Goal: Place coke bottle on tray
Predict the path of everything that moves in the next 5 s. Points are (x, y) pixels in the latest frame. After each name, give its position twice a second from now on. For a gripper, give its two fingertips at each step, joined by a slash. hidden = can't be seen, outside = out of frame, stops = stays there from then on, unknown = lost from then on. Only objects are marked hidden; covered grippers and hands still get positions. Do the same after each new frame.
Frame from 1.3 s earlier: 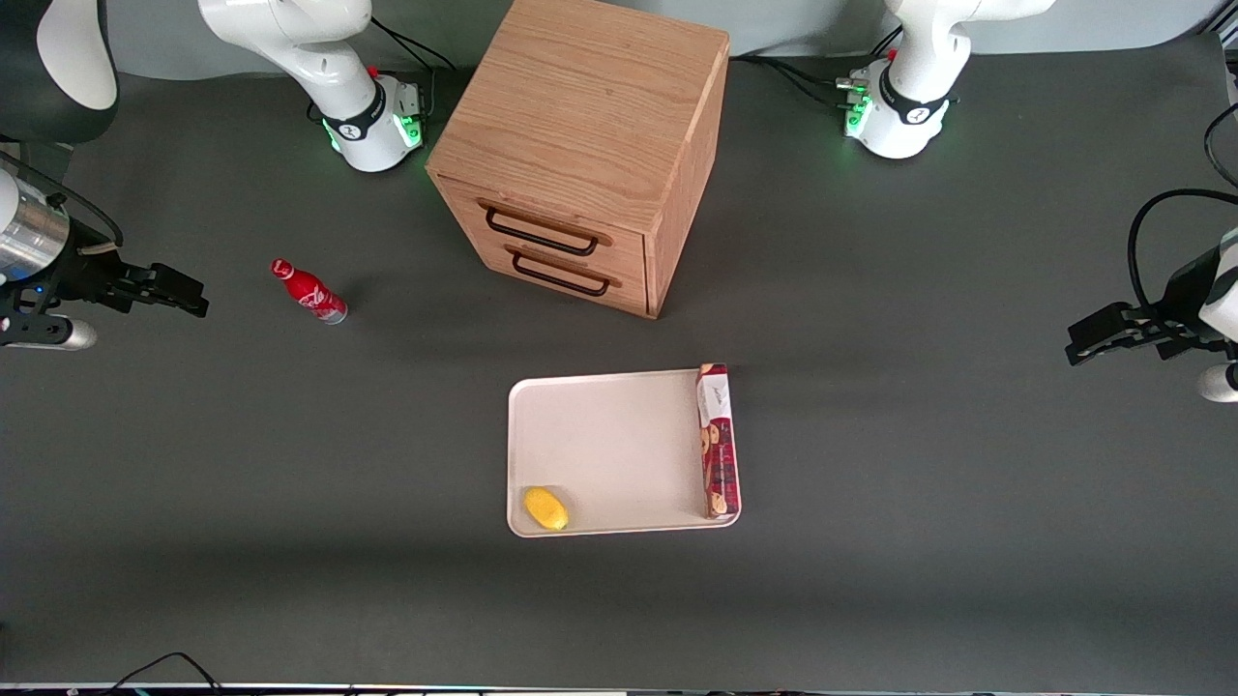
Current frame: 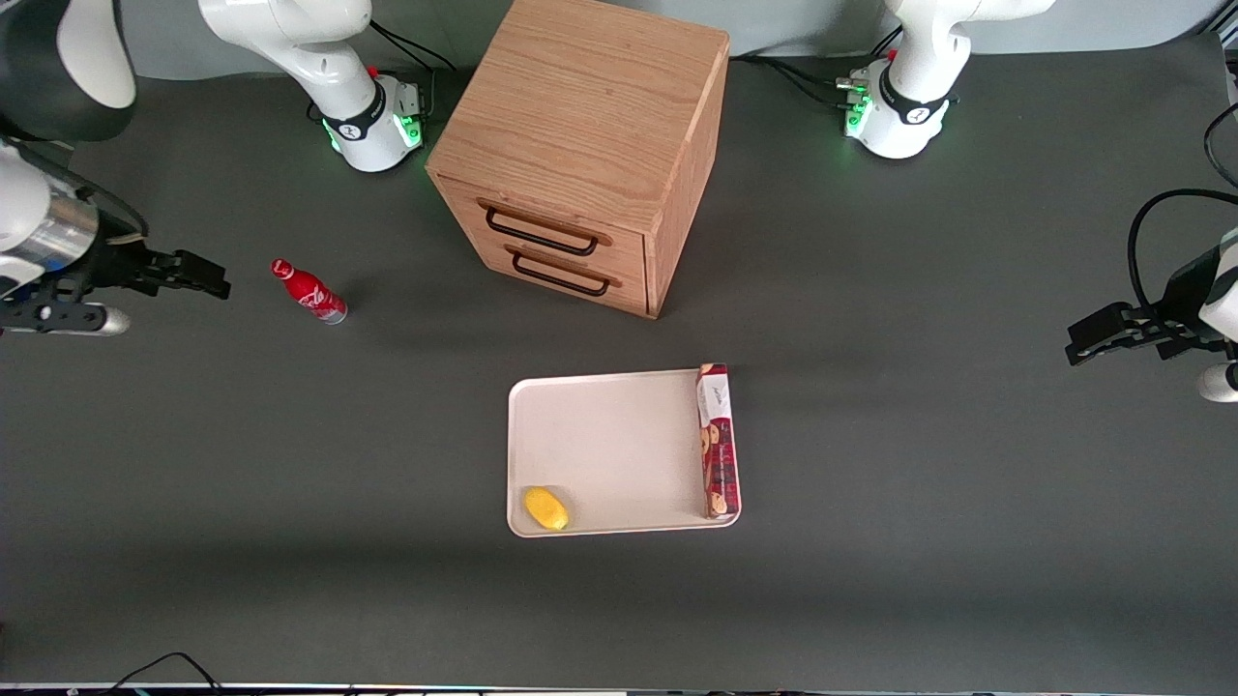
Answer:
red coke bottle: (311, 292) (311, 292) (311, 292) (311, 292) (311, 292) (311, 292) (311, 292) (311, 292) (307, 291) (280, 288) (253, 284)
gripper: (160, 291)/(225, 294) (238, 256)/(293, 254) (266, 263)/(316, 258) (246, 264)/(297, 260) (249, 277)/(299, 274) (251, 277)/(300, 275) (256, 277)/(305, 275) (261, 278)/(308, 275) (274, 281)/(302, 279) (278, 282)/(299, 280) (231, 276)/(255, 273)

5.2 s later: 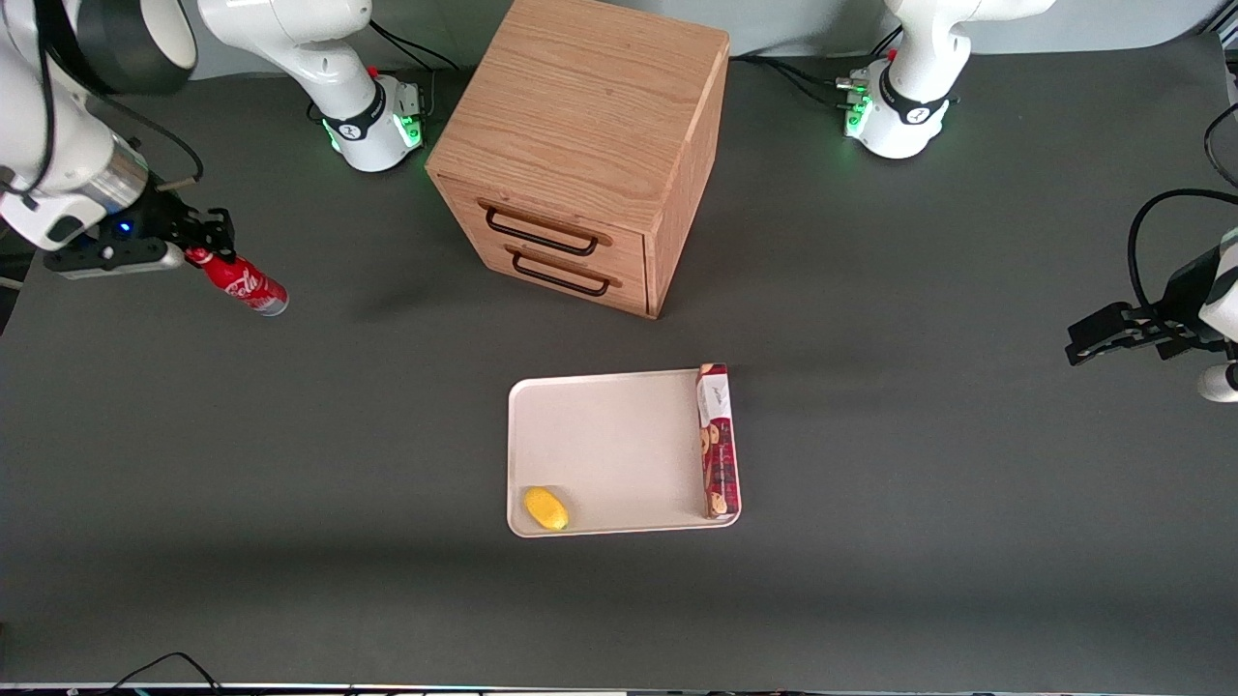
red coke bottle: (242, 282) (266, 282) (398, 297) (490, 387) (519, 423) (529, 437) stops
gripper: (205, 264)/(231, 261) (222, 261)/(251, 255) (373, 275)/(402, 270) (462, 370)/(488, 365) (495, 414)/(519, 409) (504, 427)/(528, 423) (507, 431)/(531, 427) (503, 435)/(537, 429) (490, 436)/(547, 426) (410, 409)/(476, 401) (214, 313)/(281, 310)

